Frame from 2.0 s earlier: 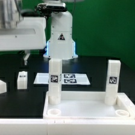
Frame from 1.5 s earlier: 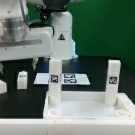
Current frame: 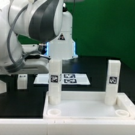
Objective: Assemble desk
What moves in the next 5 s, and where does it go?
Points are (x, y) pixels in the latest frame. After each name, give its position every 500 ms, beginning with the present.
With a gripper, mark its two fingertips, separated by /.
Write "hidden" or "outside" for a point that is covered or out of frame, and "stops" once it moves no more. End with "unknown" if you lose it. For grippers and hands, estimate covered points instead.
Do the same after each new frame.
white desk leg: (22, 80) (22, 80) (22, 80) (22, 80) (20, 73) (17, 61) (15, 55) (22, 48) (55, 43) (75, 54) (96, 64)
gripper: (15, 76)/(33, 76) (13, 76)/(31, 76) (12, 78)/(31, 79) (13, 79)/(29, 80) (16, 76)/(24, 76) (11, 57)/(20, 56) (8, 51)/(19, 50) (9, 46)/(21, 46) (52, 34)/(66, 34) (61, 44)/(74, 44) (93, 59)/(106, 59)

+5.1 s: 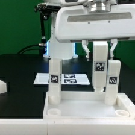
white desk leg: (100, 66) (120, 73) (124, 77) (124, 83) (125, 86) (126, 89) (126, 91) (125, 92) stops
gripper: (93, 60)/(106, 59) (118, 64)/(131, 63) (117, 69)/(129, 69) (118, 75)/(130, 75) (119, 77)/(131, 77) (120, 82)/(132, 82) (120, 83)/(132, 83) (115, 72)/outside (111, 70)/outside (108, 70)/outside (111, 78)/outside

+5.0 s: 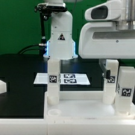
gripper: (111, 78)/outside (113, 78)/outside (119, 77)/(131, 79) (123, 77)/(127, 79) (116, 75)/(131, 79) (111, 74)/outside (113, 75)/outside (121, 75)/(134, 77) (124, 75)/(131, 78) (127, 75)/(129, 78) (119, 75)/outside

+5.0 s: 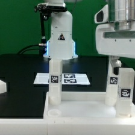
gripper: (119, 75)/outside (113, 75)/outside (118, 76)/outside (123, 75)/(129, 78) (122, 75)/(127, 79) (117, 76)/outside (114, 79)/outside (121, 79)/outside (125, 79)/(132, 82) (122, 79)/(133, 82) (117, 75)/outside

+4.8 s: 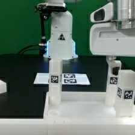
gripper: (119, 75)/outside (113, 77)/outside (119, 78)/outside (122, 77)/(134, 78) (124, 76)/(133, 79) (129, 76)/(130, 79) (126, 76)/outside (120, 76)/outside (114, 78)/outside (121, 78)/(132, 80) (125, 77)/(129, 80)

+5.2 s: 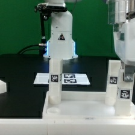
white desk leg: (124, 94) (121, 94) (120, 94) stops
white desk top: (86, 106) (85, 105) stops
gripper: (126, 77)/(129, 80) (127, 78)/(127, 81) (126, 62)/(129, 63) (122, 60)/(124, 60) (101, 52)/(109, 49) (87, 48)/(105, 44) (44, 48)/(66, 45) (36, 49)/(62, 47) (6, 66)/(31, 65) (1, 68)/(25, 67) outside/(17, 72)

